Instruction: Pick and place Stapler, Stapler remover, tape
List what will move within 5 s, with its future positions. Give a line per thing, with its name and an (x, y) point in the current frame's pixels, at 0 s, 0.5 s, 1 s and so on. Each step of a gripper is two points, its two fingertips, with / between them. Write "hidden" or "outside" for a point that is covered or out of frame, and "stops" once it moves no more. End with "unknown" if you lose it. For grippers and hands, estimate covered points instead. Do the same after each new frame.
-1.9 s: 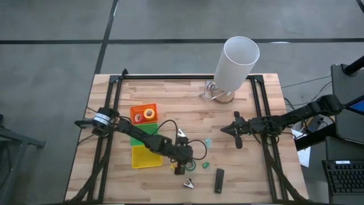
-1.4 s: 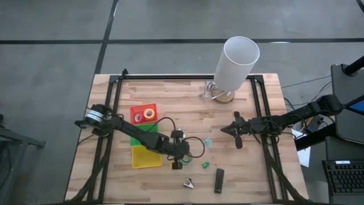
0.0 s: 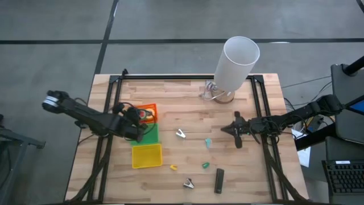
robot's left gripper: (138, 110)/(140, 111) (136, 112)/(137, 113) (136, 109)/(142, 112) (162, 116)/(166, 122) (175, 126)/(177, 132) (186, 131)/(188, 138) (187, 130)/(189, 137) (187, 131)/(190, 137) (188, 136)/(190, 142) stops
robot's right gripper: (221, 130)/(221, 130) (221, 128)/(221, 128) (221, 128)/(221, 128) (221, 128)/(221, 128) (221, 128)/(221, 128) (221, 128)/(221, 128) (220, 130)/(220, 130) (226, 156)/(225, 155) (223, 176)/(216, 169) (222, 179)/(215, 171) (227, 183)/(220, 176)

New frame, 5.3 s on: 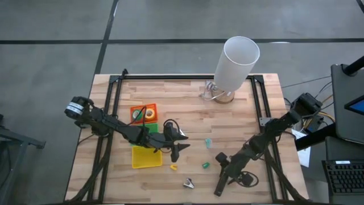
black stapler: (222, 184) (220, 183) (219, 182) (208, 163) (205, 149) (203, 144) (202, 143) (202, 143) (187, 139) (173, 135) (156, 133)
robot's left gripper: (188, 138)/(190, 145) (188, 138)/(190, 144) (188, 138)/(190, 144) (189, 138)/(190, 145) (189, 138)/(191, 147) (192, 138)/(193, 150) (193, 136)/(195, 147) (194, 139)/(195, 144) (193, 139)/(194, 144) (172, 134)/(174, 139) (149, 131)/(150, 136)
robot's right gripper: (228, 184)/(221, 177) (226, 183)/(220, 176) (224, 181)/(221, 178) (214, 165)/(212, 160) (211, 150)/(210, 145) (208, 146)/(208, 141) (208, 145)/(208, 140) (207, 145)/(207, 140) (208, 145)/(208, 138) (210, 146)/(210, 138) (211, 146)/(211, 138)

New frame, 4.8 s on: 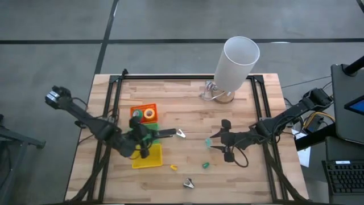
black stapler: (164, 133) (150, 130) (146, 130) (146, 132) stops
robot's left gripper: (156, 131)/(158, 136) (141, 127)/(143, 131) (138, 128)/(140, 132) (137, 130)/(141, 136) (145, 130)/(148, 137) (161, 139)/(162, 148) (183, 139)/(186, 150) (188, 140)/(191, 151) (188, 140)/(191, 151) (188, 139)/(191, 150) (188, 143)/(190, 154)
robot's right gripper: (211, 146)/(211, 138) (211, 146)/(211, 138) (211, 146)/(211, 138) (211, 146)/(211, 138) (211, 146)/(211, 138) (213, 146)/(213, 139) (212, 162)/(209, 155) (207, 167)/(205, 161) (205, 169)/(202, 162) (204, 167)/(203, 164) (201, 164)/(200, 162)

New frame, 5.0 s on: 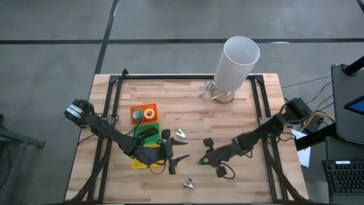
small green stapler: (200, 163) (198, 153) (198, 152) (198, 152) (198, 152) (198, 152) (197, 151) hidden hidden hidden hidden
robot's left gripper: (188, 143)/(190, 154) (189, 147)/(191, 157) (196, 147)/(198, 157) (197, 147)/(198, 156) (197, 148)/(198, 154) (197, 149)/(198, 153) (197, 149)/(197, 152) (177, 141)/(178, 144) (149, 131)/(151, 134) (151, 135)/(153, 137) (152, 131)/(156, 137)
robot's right gripper: (201, 164)/(200, 162) (199, 154)/(199, 152) (199, 153)/(199, 151) (199, 153)/(199, 151) (199, 153)/(199, 151) (199, 153)/(199, 151) (200, 155)/(199, 149) stops

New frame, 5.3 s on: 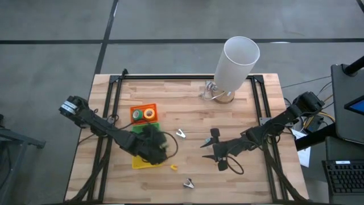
robot's left gripper: (165, 137)/(169, 144) (176, 161)/(176, 169) (174, 165)/(174, 173) (176, 163)/(176, 171) (176, 163)/(176, 170) (177, 164)/(177, 166) (176, 158)/(176, 161) (157, 136)/(158, 139) (150, 133)/(151, 136) (150, 130)/(154, 136) (172, 132)/(174, 141)

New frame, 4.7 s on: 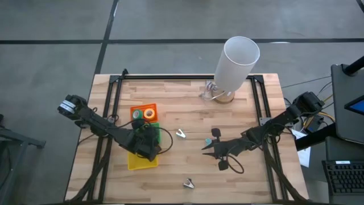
white staple remover: (181, 134) (181, 134) (181, 134) (181, 134) (181, 135) (181, 136) (162, 148) hidden hidden hidden (150, 154)
robot's left gripper: (154, 129)/(158, 136) (177, 132)/(179, 140) (178, 130)/(179, 138) (179, 134)/(180, 140) (179, 135)/(179, 137) (181, 138)/(181, 138) (161, 155)/(161, 155) (146, 157)/(146, 157) (146, 156)/(146, 157) (148, 154)/(148, 155) (152, 151)/(154, 155)

